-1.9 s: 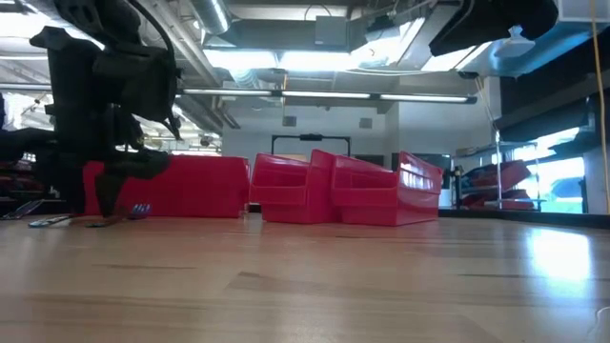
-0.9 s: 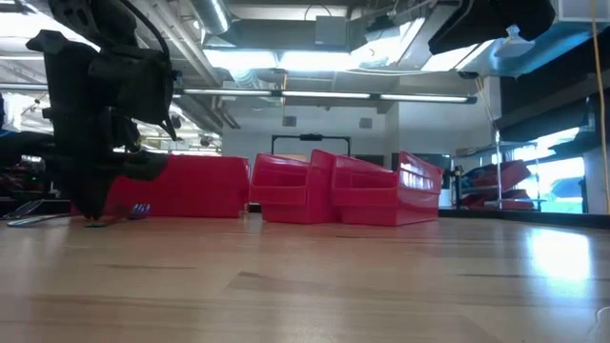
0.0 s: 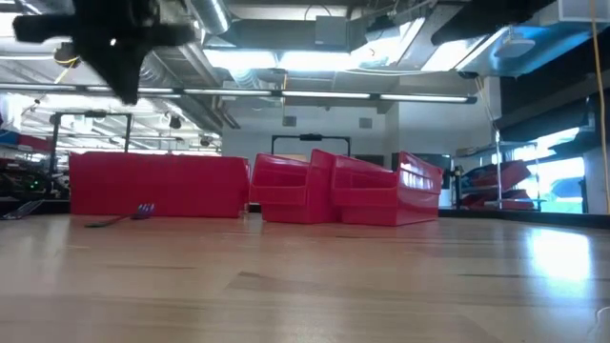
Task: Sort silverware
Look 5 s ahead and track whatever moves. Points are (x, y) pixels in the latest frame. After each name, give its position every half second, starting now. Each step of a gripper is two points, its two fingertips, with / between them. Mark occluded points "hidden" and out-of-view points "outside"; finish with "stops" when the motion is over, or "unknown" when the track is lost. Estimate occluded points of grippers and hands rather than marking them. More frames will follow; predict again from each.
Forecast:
shiny metal fork: (119, 101) (117, 27) hidden hidden hidden hidden hidden hidden hidden hidden hidden
robot's left gripper: (132, 105)/(132, 105) (207, 16)/(208, 16) outside outside outside outside stops
robot's right gripper: (432, 39)/(431, 41) (419, 14)/(417, 34) outside outside outside outside outside outside/(268, 3) (253, 6)/(258, 10) (247, 10)/(252, 13) (249, 5)/(254, 8)

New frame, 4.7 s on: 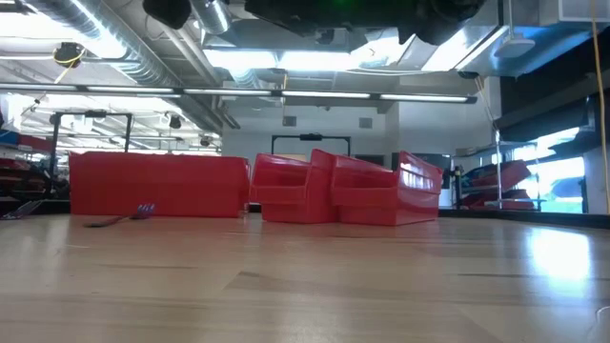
robot's right gripper: (248, 8)/(253, 12) (248, 4)/(253, 7) outside/(251, 1) outside outside (251, 3)/(256, 6) outside/(255, 2) outside/(259, 2) (251, 2)/(256, 5) (258, 10)/(258, 10) (256, 6)/(256, 6)

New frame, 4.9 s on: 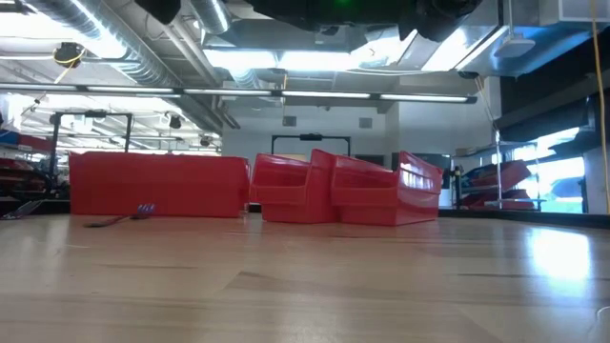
shiny metal fork: hidden hidden (222, 9) (209, 16) (194, 27) (186, 54) (185, 86) (181, 122) (177, 145) hidden hidden
robot's left gripper: outside outside outside outside outside outside outside (135, 1)/outside (146, 38)/outside (157, 61)/(133, 20) (161, 64)/(138, 24)
robot's right gripper: (256, 6)/(256, 6) (260, 13)/(260, 13) (249, 19)/(249, 19) (242, 22)/(242, 22) (215, 27)/(215, 27) (223, 48)/(223, 48) (218, 80)/(218, 80) (215, 111)/(215, 111) (211, 139)/(211, 139) (208, 159)/(208, 159) (208, 162)/(208, 161)

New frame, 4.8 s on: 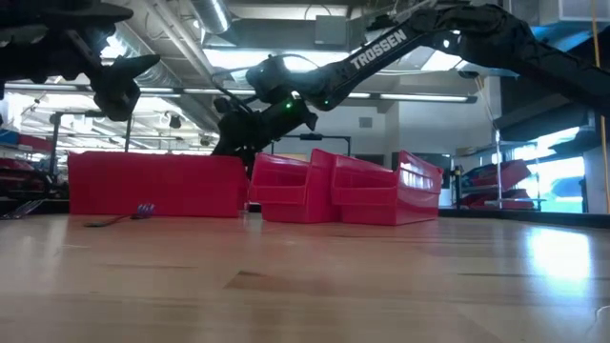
robot's left gripper: (161, 64)/(138, 24) (158, 62)/(134, 21) (158, 63)/(134, 21) (158, 63)/(134, 21) (159, 69)/(137, 29) (157, 84)/(136, 47) (133, 134)/(114, 97) (139, 153)/(120, 127) (139, 196)/(140, 182) (115, 180)/(136, 172) (110, 221)/(143, 211)
robot's right gripper: (208, 162)/(207, 161) (207, 160)/(207, 158) (209, 166)/(205, 153) (219, 163)/(213, 152) (236, 151)/(229, 142) (221, 96)/(217, 90) (178, 116)/(179, 116) (160, 138)/(163, 133) (173, 150)/(177, 145) (207, 168)/(206, 159) (223, 131)/(218, 124)

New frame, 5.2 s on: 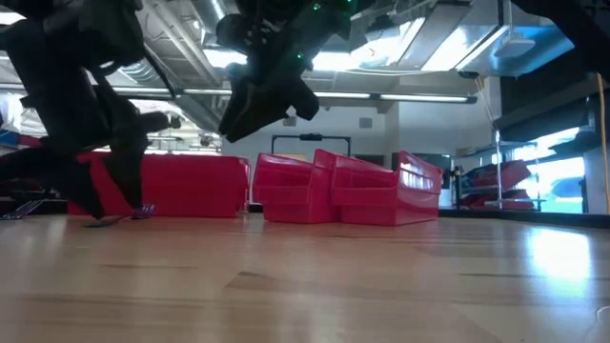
metal fork: (123, 217) (123, 217) (121, 217) (119, 217) (111, 217) (141, 170) (176, 77) (170, 95) (173, 133) hidden hidden
robot's left gripper: (105, 217)/(138, 209) (106, 225)/(140, 220) (113, 225)/(133, 223) (121, 226)/(129, 225) (129, 225)/(129, 225) (168, 177)/(168, 177) (203, 83)/(203, 83) (189, 102)/(189, 102) (191, 145)/(191, 145) (188, 167)/(188, 167) (186, 168)/(185, 168)
robot's right gripper: (230, 136)/(224, 130) (232, 137)/(226, 131) (237, 134)/(230, 128) (238, 135)/(231, 129) (242, 136)/(234, 129) (263, 69)/(258, 65) (279, 67)/(275, 65) (279, 66)/(276, 65) (276, 63)/(273, 63) (281, 68)/(278, 68) (283, 69)/(279, 69)

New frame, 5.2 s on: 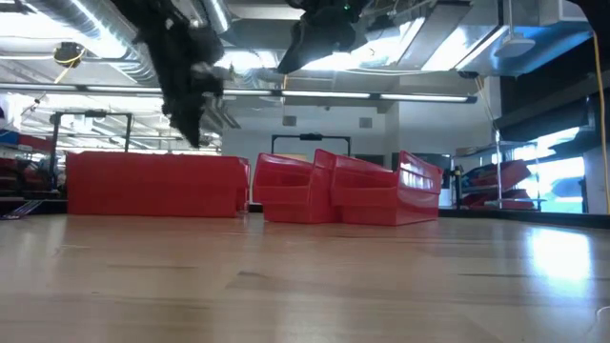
metal fork: (12, 213) (12, 213) (12, 213) (12, 213) (12, 213) (12, 213) (12, 213) (12, 213) (13, 215) (59, 220) (71, 221)
robot's left gripper: (193, 150)/(194, 151) (191, 77)/(192, 75) (80, 77)/(80, 77) outside outside outside outside outside outside outside (33, 176)/(34, 176)
robot's right gripper: (283, 70)/(280, 70) (281, 67)/(277, 67) (280, 63)/(275, 63) (266, 68)/(261, 68) (262, 81)/(256, 81) stops

